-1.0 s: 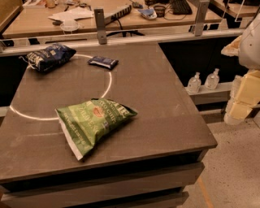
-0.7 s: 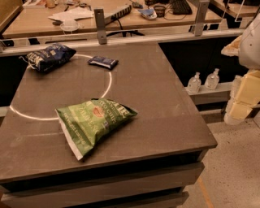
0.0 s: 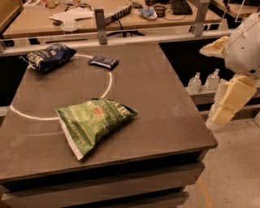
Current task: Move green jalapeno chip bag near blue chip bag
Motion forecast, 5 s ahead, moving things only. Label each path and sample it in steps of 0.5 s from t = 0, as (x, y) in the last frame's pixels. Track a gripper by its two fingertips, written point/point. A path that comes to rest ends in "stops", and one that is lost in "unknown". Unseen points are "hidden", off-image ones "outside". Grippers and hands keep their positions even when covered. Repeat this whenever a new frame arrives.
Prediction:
green jalapeno chip bag: (92, 123) (92, 123) (92, 123) (92, 123) (92, 123) (92, 123) (92, 123) (90, 123) (90, 108) (97, 80) (104, 57)
robot gripper: (201, 51)/(211, 127) (167, 58)/(177, 135) (149, 63)/(161, 137) (140, 66)/(151, 137) (130, 69)/(134, 138) (117, 75)/(121, 138) (108, 87)/(110, 136) (103, 96)/(104, 126) (104, 89)/(102, 107) (113, 66)/(110, 81) (116, 43)/(113, 58)

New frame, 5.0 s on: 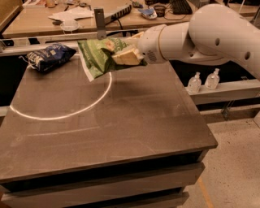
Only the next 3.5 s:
green jalapeno chip bag: (104, 57) (98, 53) (92, 49) (86, 47) (83, 50) (86, 56) (87, 58) (87, 58)
robot gripper: (116, 43)/(113, 58) (108, 40)/(104, 53) (99, 38)/(96, 48) (92, 37)/(89, 46) (89, 39)/(85, 48) (88, 45)/(83, 58) (104, 46)/(101, 59) (121, 44)/(118, 56)

